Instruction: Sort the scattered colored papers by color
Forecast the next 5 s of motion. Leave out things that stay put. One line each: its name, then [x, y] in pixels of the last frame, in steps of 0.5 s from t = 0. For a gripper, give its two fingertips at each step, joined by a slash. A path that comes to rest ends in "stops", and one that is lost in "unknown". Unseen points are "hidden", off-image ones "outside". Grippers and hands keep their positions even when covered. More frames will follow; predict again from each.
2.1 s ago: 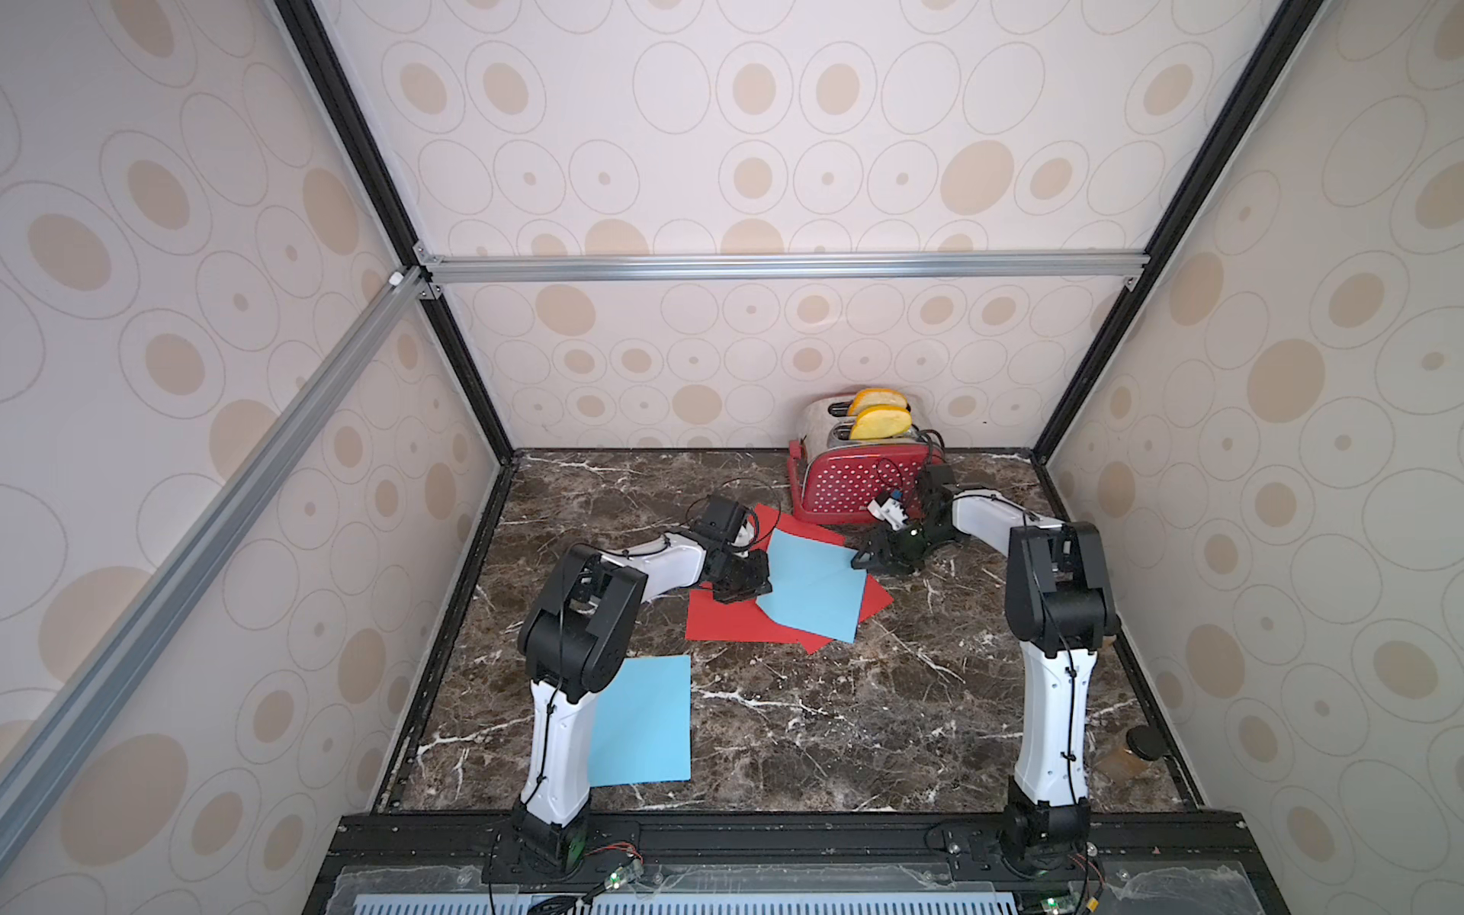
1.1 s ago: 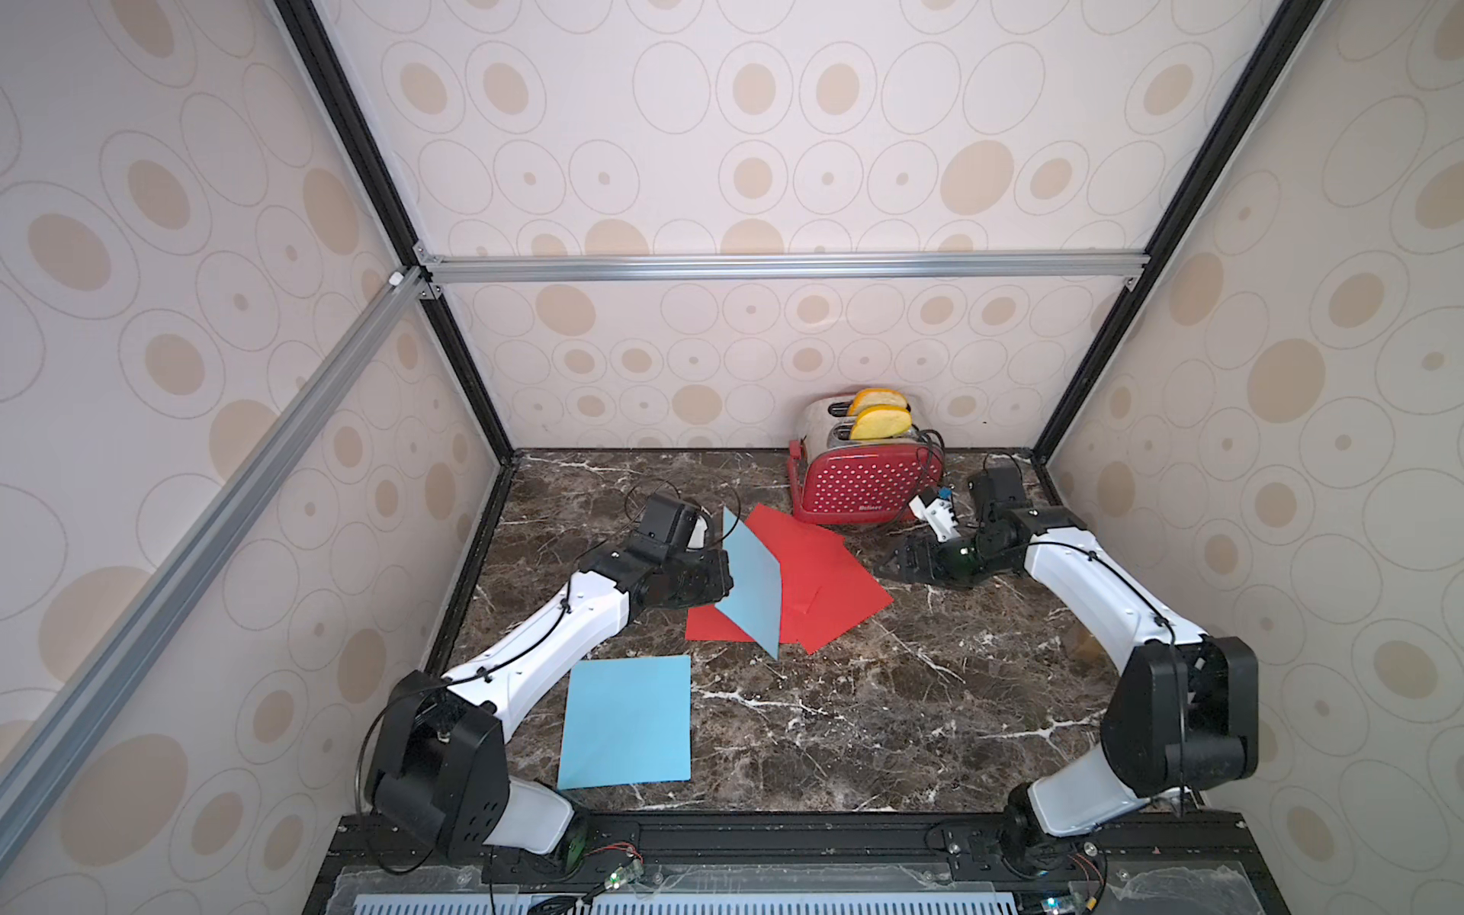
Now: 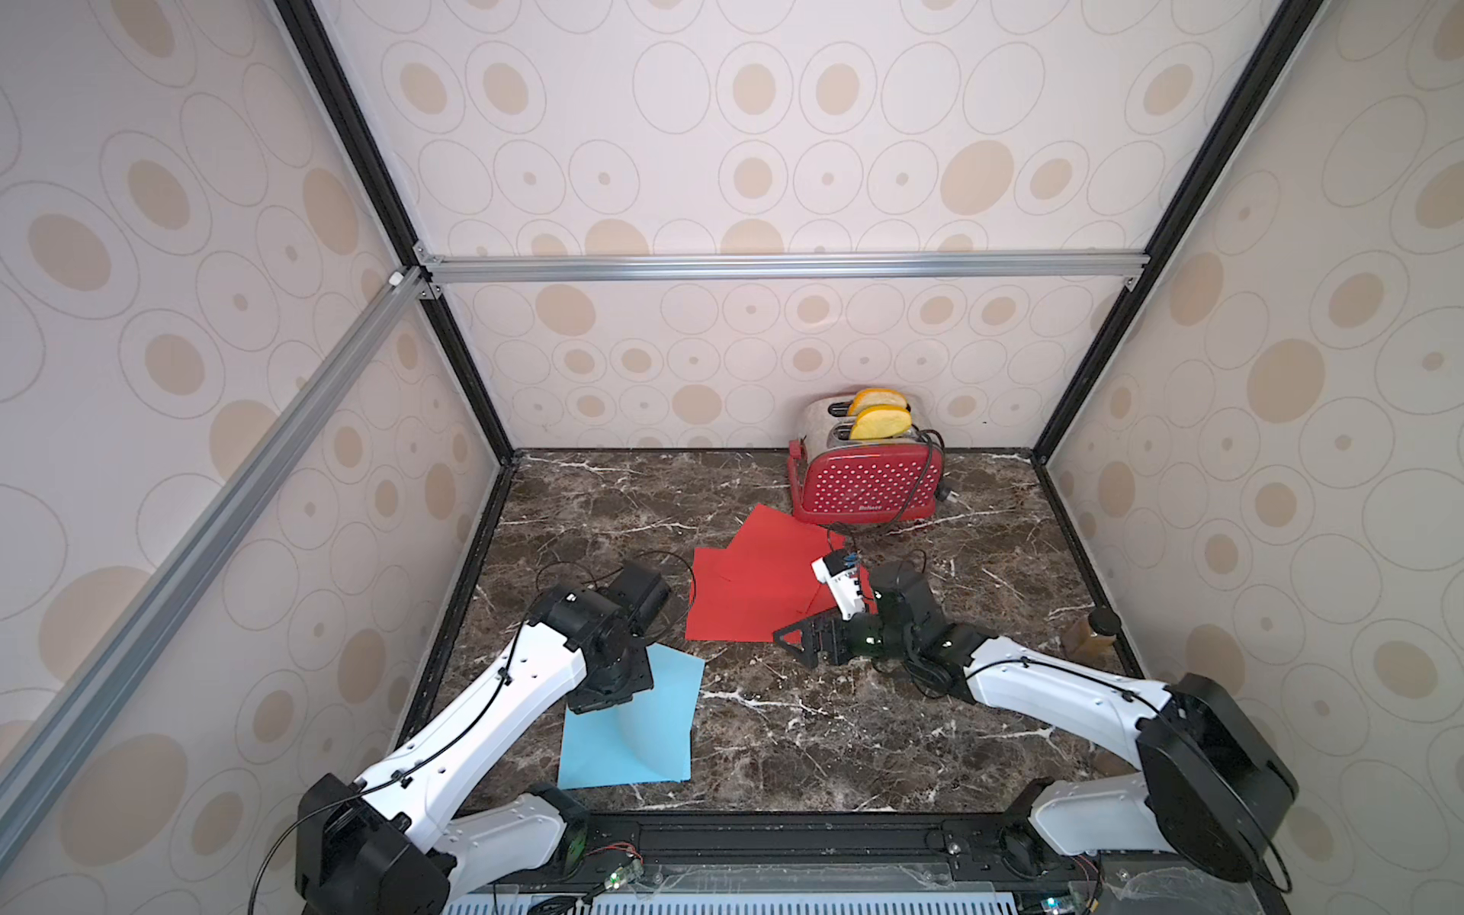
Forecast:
left gripper: [625, 702]/[625, 695] [604, 732]/[604, 725] [607, 728]/[607, 721] [608, 730]/[608, 723] [607, 730]/[607, 723] [608, 727]/[608, 720] [610, 722]/[610, 716] [611, 721]/[611, 714] [611, 721]/[611, 714] [604, 725]/[611, 716] [592, 710]/[611, 695]
right gripper: [773, 638]/[782, 634] [730, 650]/[739, 640] [710, 654]/[719, 645] [684, 659]/[693, 650] [674, 661]/[684, 652] [665, 669]/[674, 660] [657, 677]/[665, 667] stops

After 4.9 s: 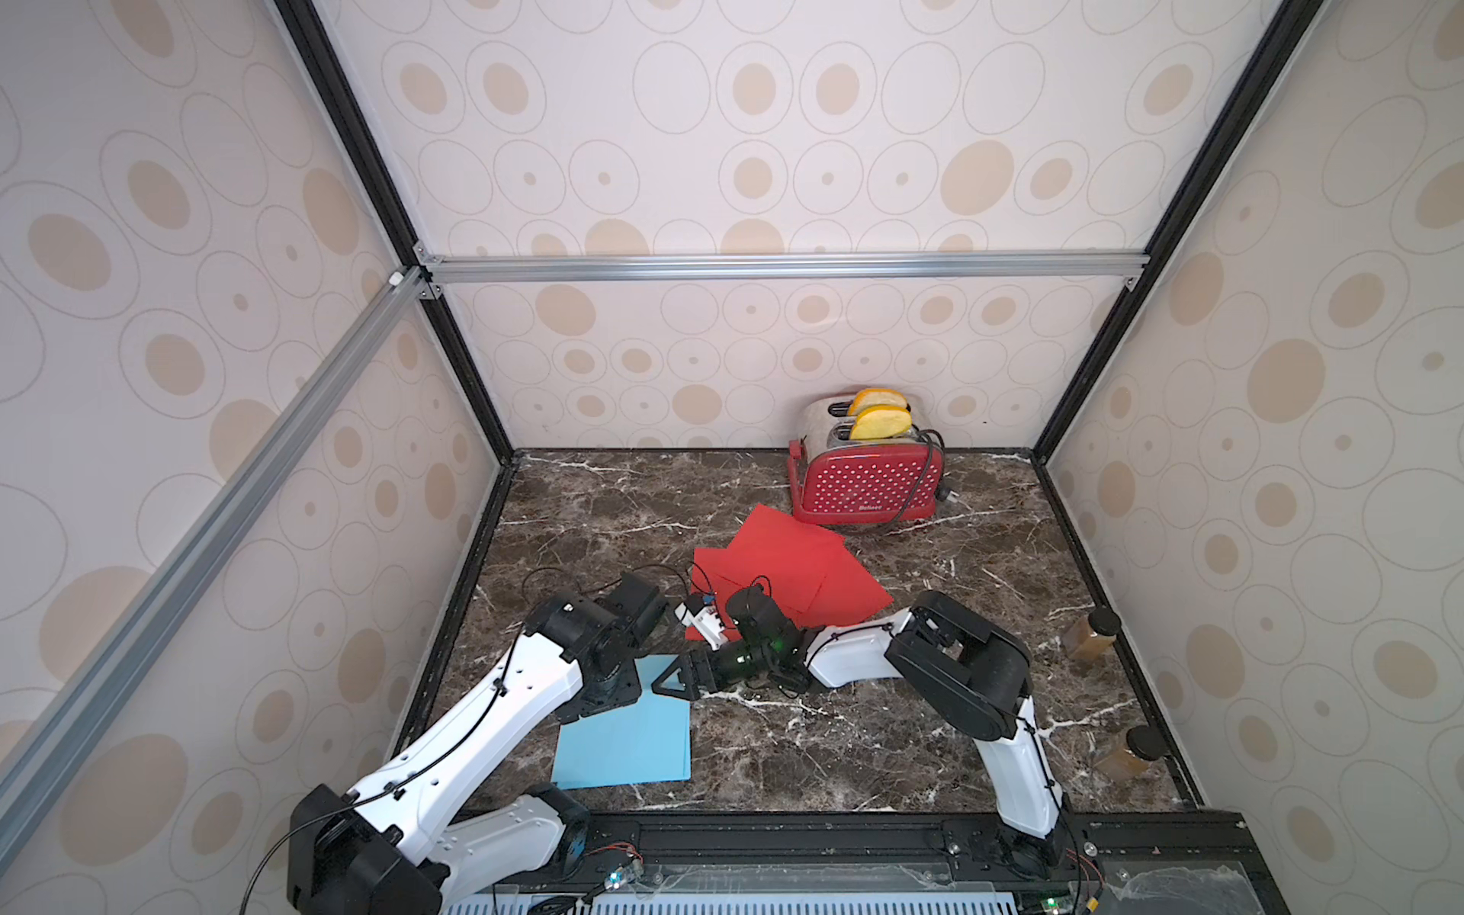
left gripper: [595, 716]/[611, 702] [583, 686]/[613, 666] [676, 635]/[703, 621] [710, 603]/[741, 593] [709, 590]/[744, 581] [707, 581]/[745, 570] [708, 579]/[746, 567] [709, 579]/[746, 567] stops
right gripper: [652, 689]/[659, 679] [673, 668]/[679, 659] [795, 608]/[802, 597] [809, 572]/[815, 562] [802, 549]/[809, 539] stops

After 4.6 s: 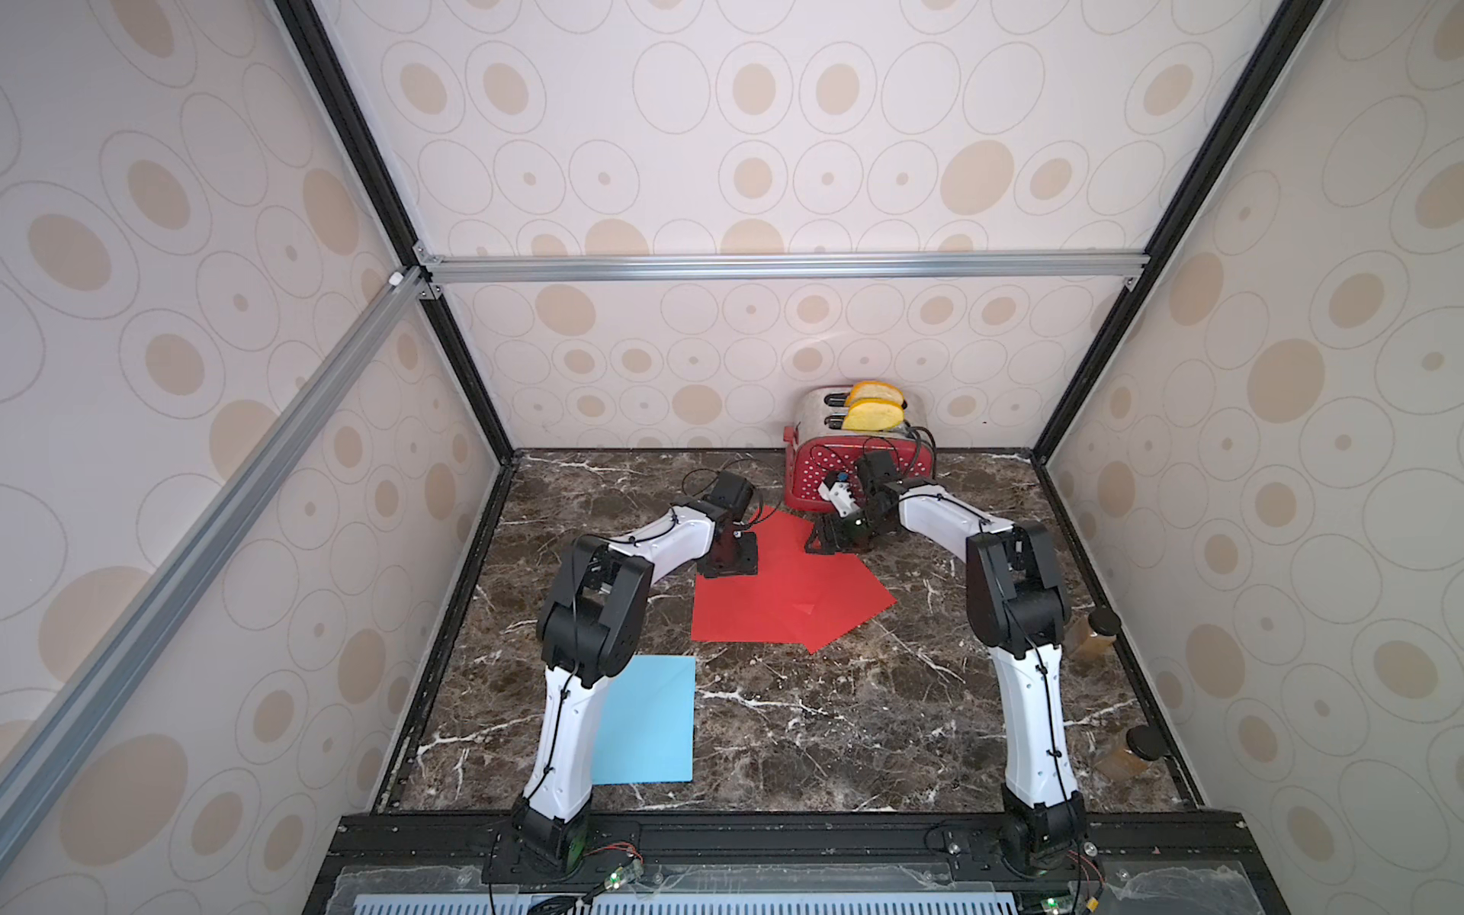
red paper sheet: [782, 563] [783, 563] [785, 563] [787, 557] [791, 542] [786, 550] [785, 556] [797, 571] [815, 629] [822, 707] [820, 724]
left gripper: [718, 576]/[755, 572] [721, 575]/[757, 570] [723, 574]/[760, 567] [742, 568]/[775, 552] [760, 549]/[791, 531] [754, 551]/[780, 529] [756, 553]/[767, 541] [780, 563]/[781, 556] [796, 613]/[795, 606] [787, 682]/[789, 675] [782, 697]/[787, 690]
right gripper: [805, 549]/[812, 540] [805, 549]/[812, 540] [805, 549]/[812, 540] [805, 549]/[812, 540] [805, 549]/[812, 540] [805, 549]/[812, 540] [813, 547]/[820, 538] [844, 529]/[851, 520] [862, 554]/[869, 545] [860, 615]/[867, 606] [845, 648]/[852, 639]

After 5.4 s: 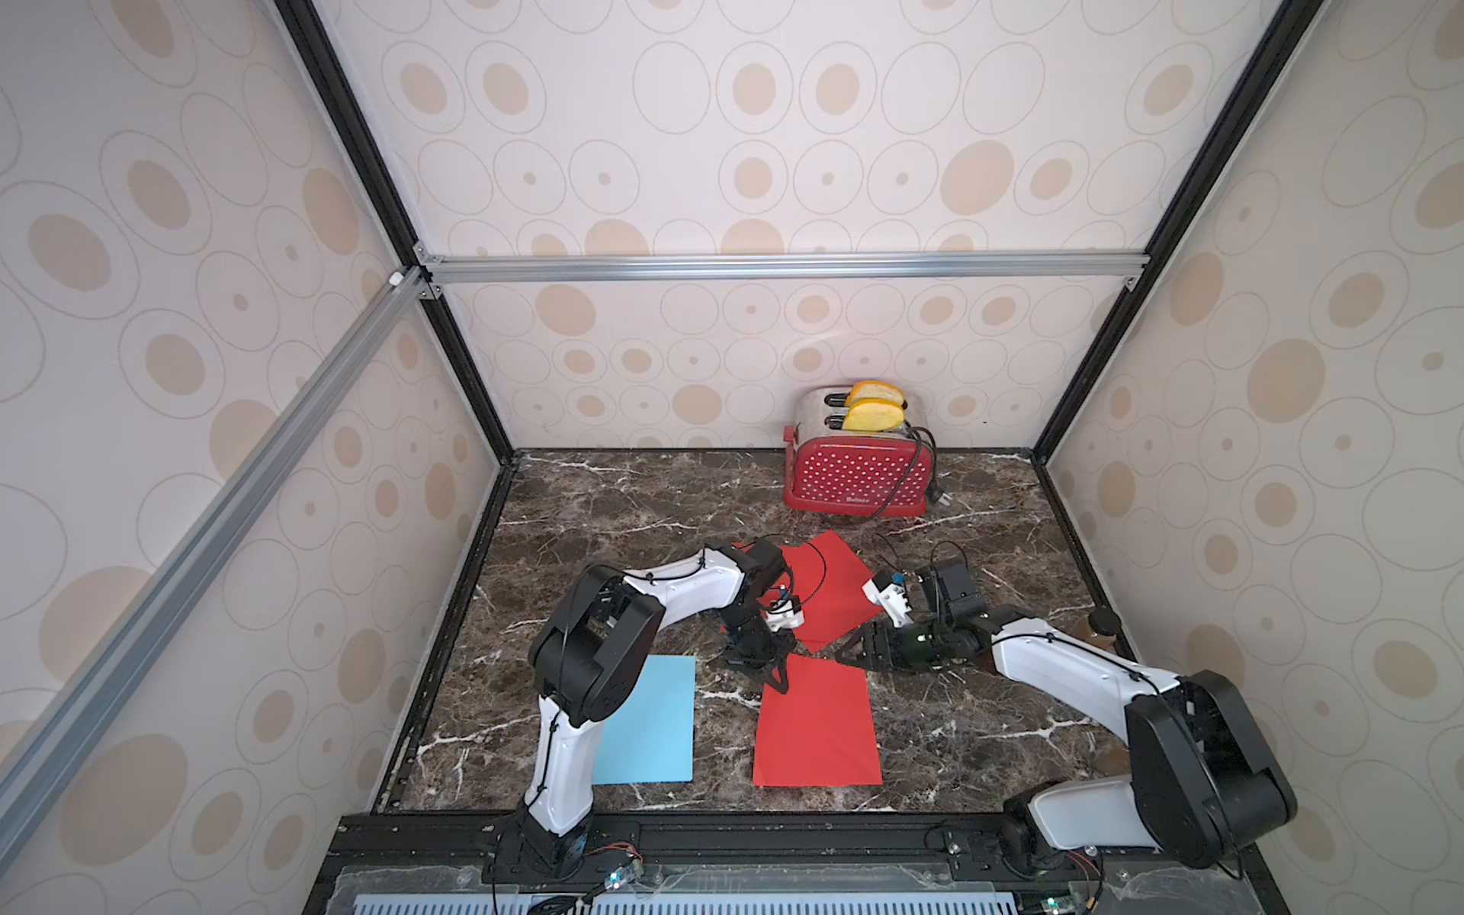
left gripper: [782, 693]/[787, 686] [782, 691]/[787, 684] [780, 693]/[787, 686] [780, 691]/[787, 684] [771, 681]/[782, 675] [741, 628]/[760, 625] [716, 637]/[738, 630] [715, 639]/[740, 630] [720, 638]/[745, 627] [731, 633]/[754, 619] [745, 627]/[764, 610]
right gripper: [833, 659]/[839, 650] [837, 670]/[844, 661] [836, 675]/[843, 666] [834, 675]/[841, 666] [833, 675]/[839, 666] [838, 677]/[845, 667] [819, 595]/[826, 586] [807, 571]/[814, 561] stops

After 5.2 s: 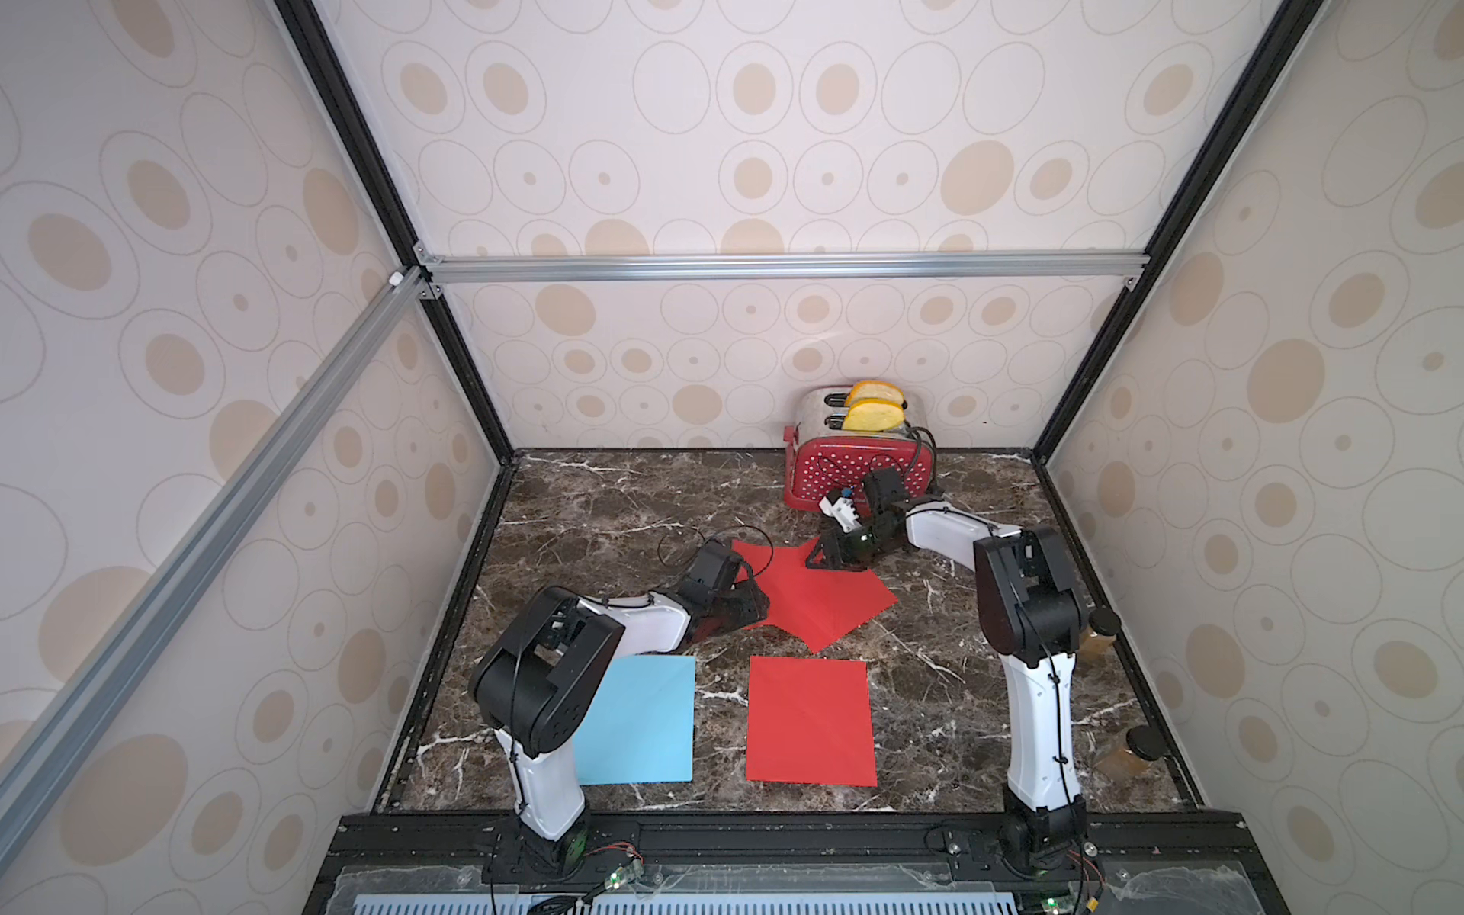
red paper sheet: [785, 588] [791, 588] [798, 580] [795, 587] [790, 585] [782, 561] [791, 571] [828, 635] [852, 693] [842, 718] [833, 716]
left gripper: [750, 624]/[769, 606] [762, 618]/[782, 601] [759, 597]/[784, 578] [766, 587]/[787, 575] [764, 581]/[770, 574] [762, 558]/[766, 551] [782, 570]/[784, 563] [826, 633]/[827, 626] [841, 683]/[842, 676] [822, 704]/[824, 697] [805, 707]/[808, 700]
right gripper: [805, 567]/[812, 558] [805, 567]/[812, 558] [805, 567]/[812, 558] [805, 567]/[812, 558] [807, 561]/[814, 552] [814, 528]/[821, 519] [837, 532]/[844, 522] [867, 578]/[874, 569] [872, 605]/[878, 596] [870, 628]/[877, 619] [867, 647]/[874, 638]

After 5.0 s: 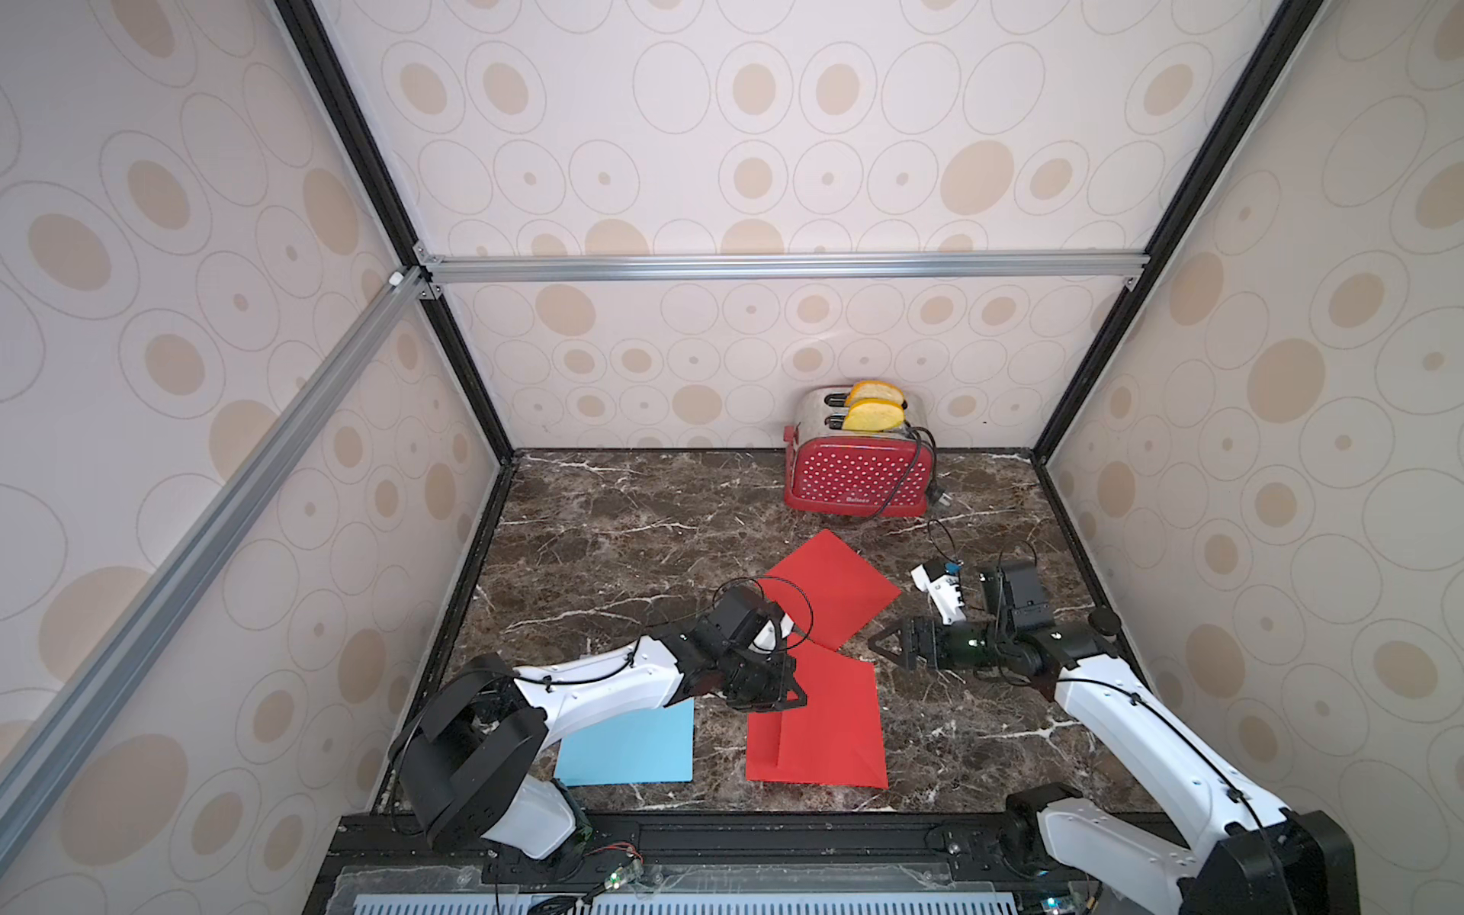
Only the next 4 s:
left gripper: [805, 707]/[808, 700] [798, 711]/[801, 705] [794, 711]/[796, 705] [794, 707]/[798, 700] [790, 707]/[795, 700] [785, 708]/[791, 701] [768, 703]/[779, 697] [727, 666]/[750, 661] [749, 616]/[777, 613]
right gripper: [867, 647]/[874, 638] [858, 661]/[865, 652] [851, 668]/[858, 659] [844, 670]/[851, 661] [837, 675]/[844, 666] [834, 675]/[841, 666] [833, 671]/[839, 662] [831, 642]/[838, 633] [839, 584]/[846, 575]

